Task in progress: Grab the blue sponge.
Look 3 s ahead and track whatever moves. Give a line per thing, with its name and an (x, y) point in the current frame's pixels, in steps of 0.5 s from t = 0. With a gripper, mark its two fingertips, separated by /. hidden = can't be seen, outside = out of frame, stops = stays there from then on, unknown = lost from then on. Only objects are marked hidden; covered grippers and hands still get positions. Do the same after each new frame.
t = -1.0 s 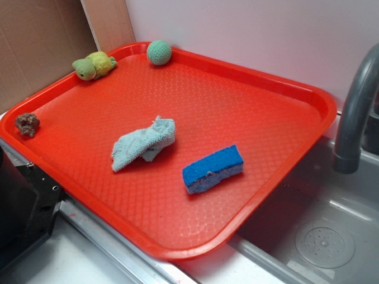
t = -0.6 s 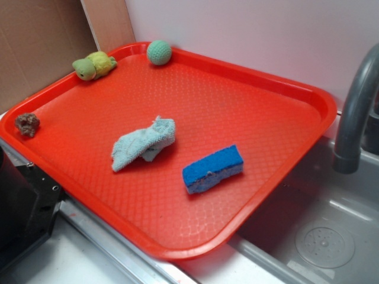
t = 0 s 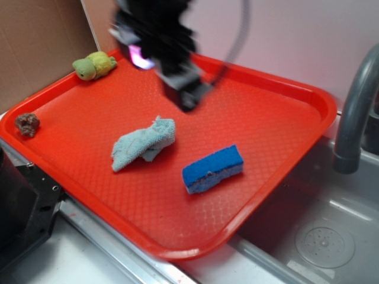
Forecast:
blue sponge: (213, 169) (213, 169) (213, 169) (213, 169) (214, 170) (217, 170) (208, 149)
robot's right gripper: (155, 75)/(191, 106) (204, 119)/(238, 144) (208, 119)/(238, 145) (210, 156)/(232, 195) (205, 180)/(225, 221) (212, 170)/(227, 200) (201, 137)/(212, 154)

